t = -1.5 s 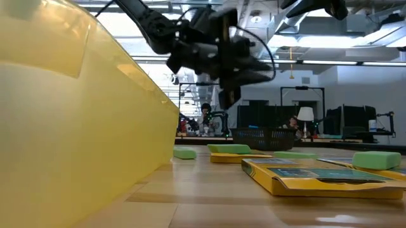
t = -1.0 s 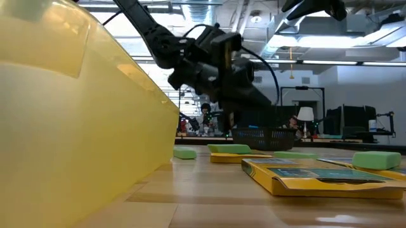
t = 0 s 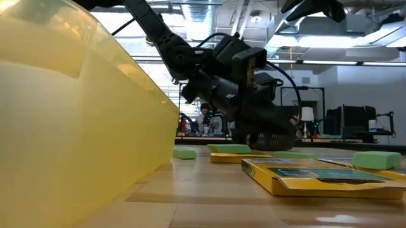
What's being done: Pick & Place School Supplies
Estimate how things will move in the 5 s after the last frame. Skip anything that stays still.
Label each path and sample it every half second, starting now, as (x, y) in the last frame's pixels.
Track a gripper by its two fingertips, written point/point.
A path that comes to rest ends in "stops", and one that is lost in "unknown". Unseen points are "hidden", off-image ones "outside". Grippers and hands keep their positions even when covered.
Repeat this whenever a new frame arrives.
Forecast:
green eraser: (229, 149) (229, 149) (229, 149) (229, 149) (229, 149) (229, 149) (228, 148) (219, 149) stops
yellow crayon box: (240, 157) (240, 157) (240, 157) (240, 157) (240, 157) (240, 157) (239, 157) (225, 157) (221, 157) stops
robot's left gripper: (290, 138)/(290, 138) (284, 154)/(284, 154) (289, 130)/(289, 130) (292, 127)/(292, 127) (283, 142)/(283, 142) (283, 154)/(283, 154) (284, 159)/(284, 159) (271, 144)/(271, 144) (253, 100)/(253, 99) (223, 22)/(223, 22) outside
robot's right gripper: (283, 13)/(287, 20) (283, 13)/(287, 20) (283, 13)/(287, 20) (282, 15)/(286, 22) (281, 16)/(285, 23) (281, 17)/(285, 23) (279, 17)/(283, 24) (278, 16)/(282, 23) (277, 10)/(280, 18) outside outside/(218, 4)

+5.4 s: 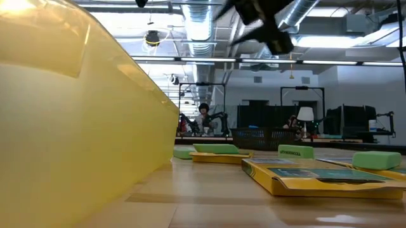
green eraser with printed text: (296, 152) (296, 152) (296, 152) (296, 152) (296, 152) (297, 152) (297, 152) (298, 153) (309, 119) (317, 99) hidden
robot's right gripper: (216, 24)/(230, 46) (280, 60)/(300, 73) (282, 84)/(301, 94) (273, 130)/(293, 137) (277, 129)/(294, 135) (283, 137)/(300, 141) (280, 150)/(295, 153) (287, 161)/(291, 161) (269, 134)/(271, 135) (352, 79)/(354, 79) outside

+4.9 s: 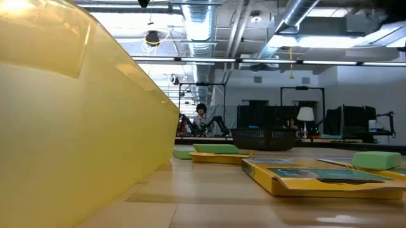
robot's left gripper: outside outside outside outside outside outside outside (169, 10)/(169, 1) (183, 48)/(185, 39) (195, 60)/(198, 50) (164, 60)/(166, 51)
robot's right gripper: outside outside outside outside outside outside outside (344, 47)/(365, 64) (266, 40)/(274, 53) (259, 40)/(264, 55) (260, 41)/(264, 56)

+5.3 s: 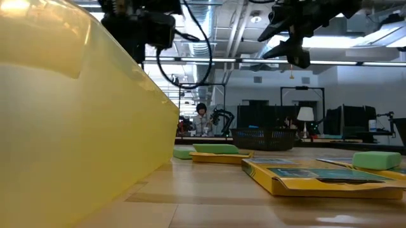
translucent yellow plastic bin: (79, 120) (79, 120) (82, 80) (100, 77) (94, 128) (91, 130) (88, 130) (83, 129) (79, 129) stops
robot's left gripper: (128, 72)/(127, 72) (93, 109)/(93, 108) (66, 139)/(66, 139) (97, 140)/(97, 140) (88, 127)/(88, 127) (85, 125)/(85, 125) (53, 126)/(53, 126) (6, 120)/(6, 120) (82, 59)/(82, 53) (172, 61)/(174, 51) (208, 98)/(212, 84)
robot's right gripper: (259, 42)/(263, 57) (258, 46)/(262, 60) (257, 49)/(261, 61) (255, 44)/(259, 55) (252, 41)/(256, 52) (250, 37)/(253, 48) (251, 34)/(253, 45) (250, 33)/(252, 45) (245, 15)/(246, 26) (251, 32)/(253, 42) (251, 27)/(253, 37)

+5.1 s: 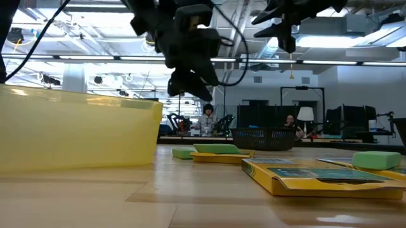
green eraser: (216, 149) (216, 149) (216, 149) (217, 149) (224, 149) (231, 149) (231, 149) (235, 149) (248, 149) (262, 130) (314, 66)
yellow crayon box: (221, 157) (221, 157) (221, 157) (222, 157) (231, 157) (239, 158) (241, 158) (247, 158) (261, 160) (258, 158) (258, 158)
yellow and green crayon box: (320, 178) (320, 178) (320, 178) (320, 178) (320, 178) (320, 178) (320, 178) (323, 179) (330, 182) stops
robot's left gripper: (211, 100)/(216, 85) (208, 117)/(216, 105) (207, 138)/(216, 130) (208, 141)/(219, 135) (213, 160)/(224, 156) (217, 160)/(228, 157) (210, 178)/(219, 179) (228, 179)/(230, 179) (237, 154)/(240, 153) (257, 130)/(260, 128) (301, 70)/(305, 67)
robot's right gripper: (252, 25)/(254, 36) (252, 19)/(253, 30) (254, 8)/(254, 21) (254, 9)/(253, 21) (254, 9)/(253, 21) (254, 9)/(253, 21) (253, 8)/(252, 20) (251, 5)/(250, 17) outside/(245, 4) outside outside

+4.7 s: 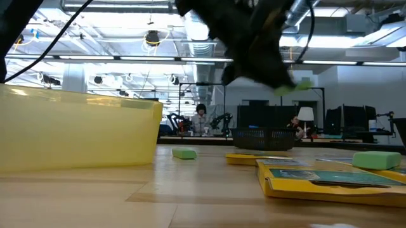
green eraser: (294, 87) (328, 52) (391, 43) hidden hidden hidden hidden hidden hidden hidden hidden
robot's left gripper: (287, 90)/(290, 87) (321, 57)/(324, 53) (397, 40)/(402, 34) outside outside outside outside (295, 39)/(303, 27) (180, 21)/(185, 12) (149, 47)/(155, 37) (161, 50)/(167, 38)
robot's right gripper: outside outside outside outside outside outside outside outside outside (380, 9)/(353, 24) (348, 95)/(323, 99)

